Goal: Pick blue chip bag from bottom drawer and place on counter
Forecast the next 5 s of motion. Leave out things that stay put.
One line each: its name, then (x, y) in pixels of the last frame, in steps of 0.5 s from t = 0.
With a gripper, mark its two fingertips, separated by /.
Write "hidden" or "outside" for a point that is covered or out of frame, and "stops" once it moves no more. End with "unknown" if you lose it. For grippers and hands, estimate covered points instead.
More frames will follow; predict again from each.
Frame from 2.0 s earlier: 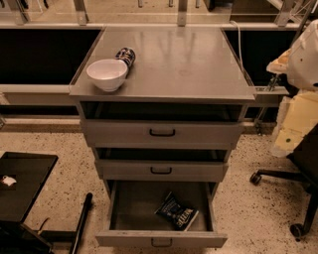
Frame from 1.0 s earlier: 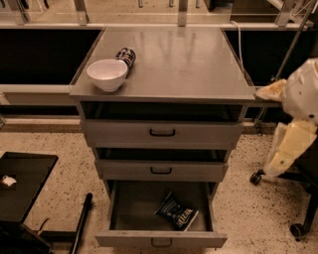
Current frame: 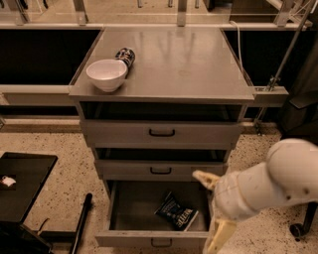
white robot gripper with yellow fingers: (194, 174)/(208, 252) (180, 200)/(197, 252) (172, 214)/(189, 252) (181, 204)/(195, 252) (190, 180)/(199, 246) (185, 172)/(192, 234) (186, 169)/(191, 230) (194, 173)/(195, 229) (196, 179)/(191, 229) (189, 182)/(185, 229) (187, 183)/(182, 230)

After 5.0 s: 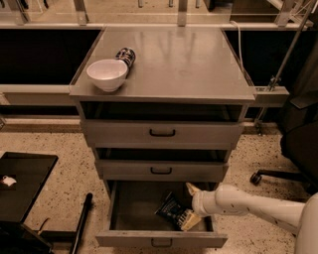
blue chip bag: (176, 212) (176, 212) (176, 212) (176, 212) (176, 212) (176, 212) (176, 212) (175, 210) (174, 207) (174, 205) (173, 202)
white robot gripper with yellow fingers: (187, 183)/(182, 230) (184, 185)/(179, 227) (181, 182)/(174, 218) (182, 182)/(174, 218) (180, 183)/(172, 221) (181, 186)/(173, 223) (184, 189)/(175, 226) (187, 194)/(176, 227) (185, 193)/(176, 222) (183, 197)/(176, 218) (182, 200)/(177, 213)

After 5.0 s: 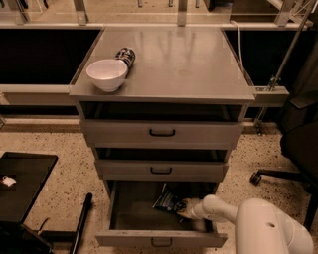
blue chip bag: (173, 202) (180, 193) (192, 190) (195, 183) (197, 179) (194, 177) (193, 181) (194, 184) (199, 194) (209, 212) (209, 214)
white robot gripper with yellow fingers: (182, 200)/(177, 213) (189, 190)/(184, 201) (194, 179)/(191, 190) (197, 170)/(195, 179) (200, 166)/(198, 173) (194, 164)/(192, 171) (192, 171)/(190, 176) (193, 174)/(191, 179) (197, 183)/(195, 189) (209, 201)/(206, 208) (208, 203)/(206, 210)

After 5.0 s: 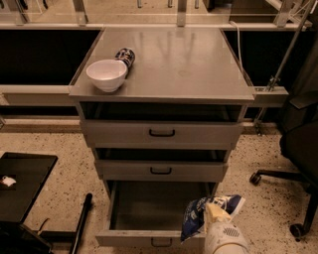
blue chip bag: (209, 214) (197, 178) (186, 142) (184, 130) (181, 111) (176, 77) (169, 31) (168, 43) (170, 65) stops
white robot gripper with yellow fingers: (208, 203)/(206, 210) (198, 166)/(195, 173) (187, 128)/(185, 136) (186, 116)/(183, 124) (183, 92)/(179, 102) (180, 54)/(175, 65) (178, 10)/(171, 21) (176, 23)/(171, 34) (179, 47)/(174, 57) stops

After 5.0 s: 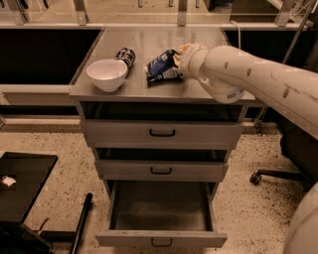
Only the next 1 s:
blue chip bag: (170, 65) (169, 66) (165, 70)
white robot gripper with yellow fingers: (179, 48)/(174, 58) (183, 43)/(173, 61) (194, 29)/(168, 72)

